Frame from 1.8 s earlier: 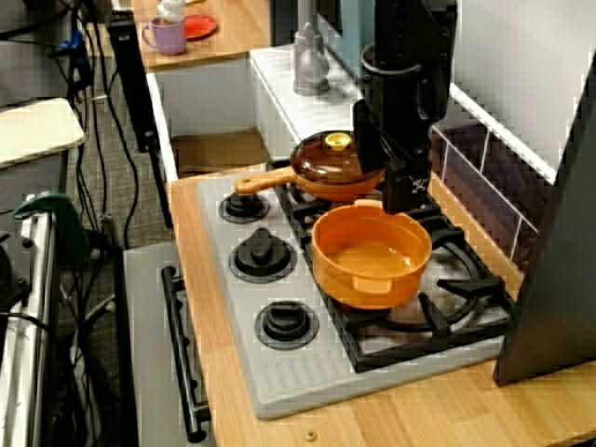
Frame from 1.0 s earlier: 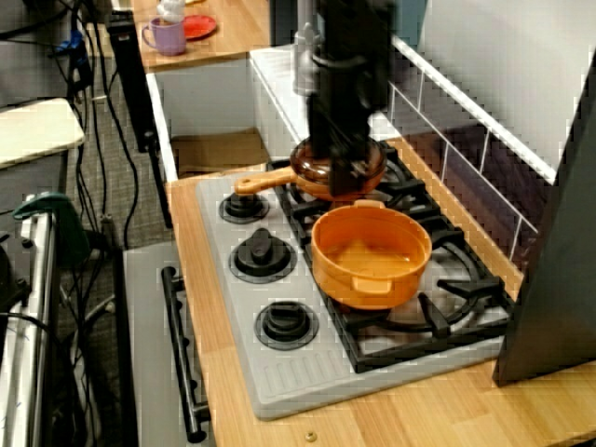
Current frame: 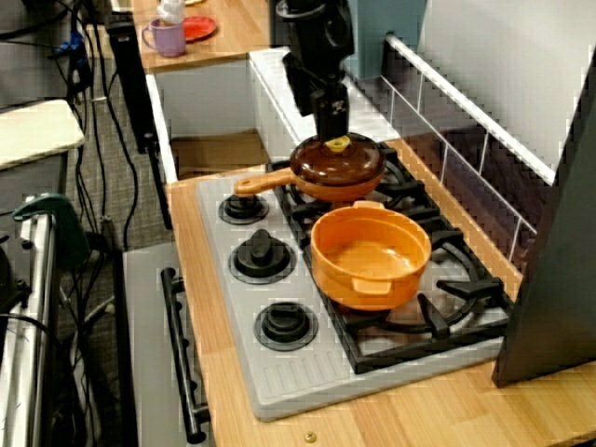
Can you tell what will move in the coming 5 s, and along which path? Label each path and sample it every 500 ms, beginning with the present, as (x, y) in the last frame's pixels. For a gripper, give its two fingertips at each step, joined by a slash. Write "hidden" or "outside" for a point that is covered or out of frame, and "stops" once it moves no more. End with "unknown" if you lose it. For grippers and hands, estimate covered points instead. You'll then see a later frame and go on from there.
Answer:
tinted lid with yellow knob: (337, 158) (337, 158) (337, 159) (337, 160) (336, 162) (334, 165) (342, 155) (353, 141) (364, 167) (377, 198) (379, 216)
black robot gripper: (306, 114)/(333, 140) (324, 113)/(351, 138) (328, 124)/(354, 151) (332, 136)/(357, 164) (333, 141)/(353, 164) (333, 145)/(348, 161) (342, 135)/(356, 149) (352, 122)/(366, 136) (364, 145)/(377, 161) (377, 179)/(390, 196) (380, 196)/(394, 212)

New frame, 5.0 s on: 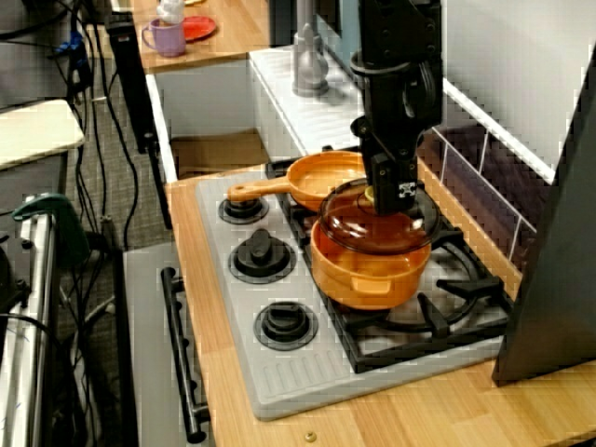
tinted lid with yellow knob: (379, 216) (375, 236) (374, 240) (369, 237) (367, 236) (364, 233) (358, 231) stops
orange two-handled pot: (371, 255) (369, 255) (369, 255) (367, 254) (365, 253) (362, 251) (357, 248) stops
black robot gripper: (380, 196)/(394, 212) (378, 217)/(391, 234) (377, 220)/(390, 238) (372, 216)/(385, 233) (366, 207)/(386, 233) (360, 197)/(384, 228) (346, 169)/(371, 196) (318, 130)/(344, 149) (290, 142)/(307, 169) (266, 153)/(279, 179) (258, 156)/(271, 182)

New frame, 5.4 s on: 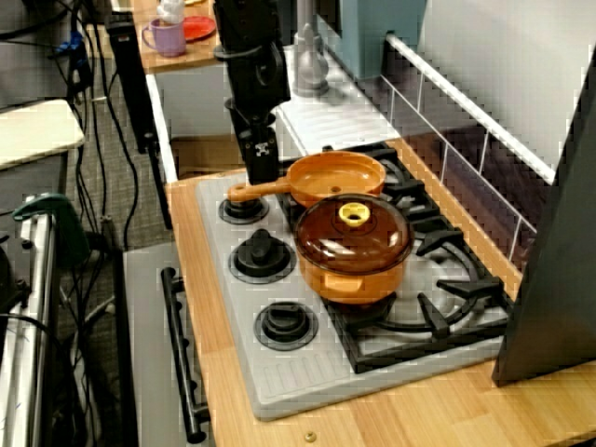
orange frying pan: (321, 182) (321, 182) (321, 182) (321, 181) (320, 181) (320, 172) (321, 158) (324, 137) (322, 126) (319, 117) (315, 113)
black robot gripper: (251, 159)/(264, 184) (254, 168)/(268, 193) (247, 183)/(262, 207) (247, 189)/(258, 209) (247, 194)/(255, 210) (245, 181)/(253, 198) (244, 166)/(252, 182) (244, 146)/(252, 161) (241, 132)/(248, 146) (237, 120)/(242, 132) (233, 115)/(237, 127)

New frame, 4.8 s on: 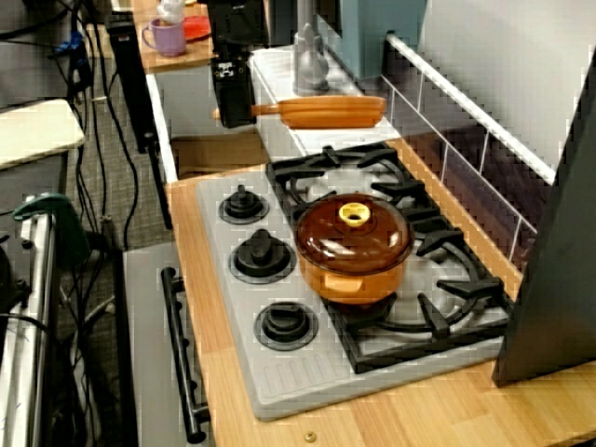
orange frying pan: (316, 113) (314, 115) (316, 118) (323, 109) (332, 104) (341, 88) (343, 83) (342, 86) (336, 97) (326, 100) (319, 112)
black robot gripper: (234, 115)/(238, 127) (232, 117)/(237, 129) (235, 121)/(240, 134) (241, 120)/(248, 134) (247, 122)/(254, 137) (250, 115)/(259, 130) (252, 115)/(259, 131) (251, 121)/(258, 138) (247, 127)/(252, 143) (243, 126)/(250, 142) (240, 135)/(248, 151)

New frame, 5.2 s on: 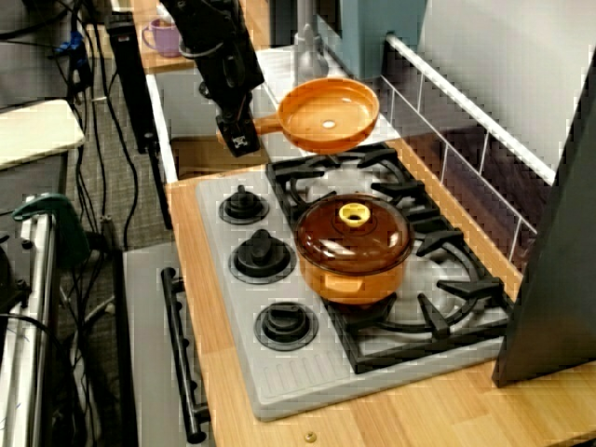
orange frying pan: (316, 117) (312, 134) (311, 149) (311, 157) (312, 160) (314, 163) stops
black robot gripper: (239, 139)/(247, 155) (238, 153)/(245, 168) (239, 166)/(246, 180) (239, 170)/(246, 185) (239, 171)/(246, 186) (239, 169)/(249, 186) (237, 164)/(251, 186) (248, 146)/(263, 170) (280, 129)/(293, 152) (312, 111)/(323, 135) (344, 98)/(339, 125)

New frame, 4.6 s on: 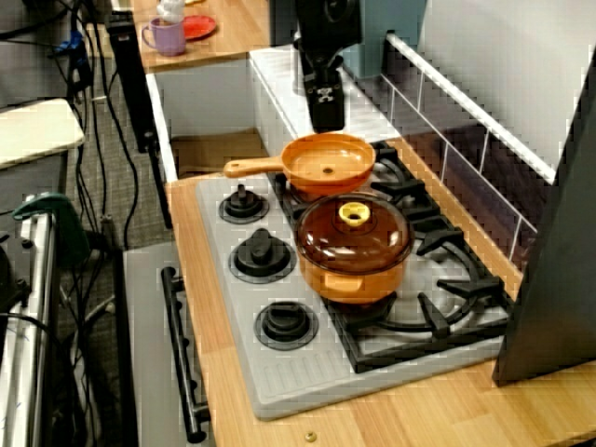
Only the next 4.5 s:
tinted lid with yellow knob: (354, 233) (354, 233) (354, 233) (354, 233) (354, 233) (354, 233) (354, 233) (350, 224) (333, 174) (302, 100)
orange two-handled pot: (353, 249) (353, 249) (353, 249) (353, 249) (353, 249) (353, 249) (353, 249) (351, 246) (340, 236) (341, 237)
black robot gripper: (319, 108)/(329, 131) (348, 102)/(340, 130) (372, 122)/(348, 156) (379, 148)/(348, 186) (373, 173)/(342, 213) (370, 189)/(339, 229) (367, 205)/(343, 235) (358, 203)/(341, 222) (334, 154)/(321, 170) (304, 79)/(292, 92)

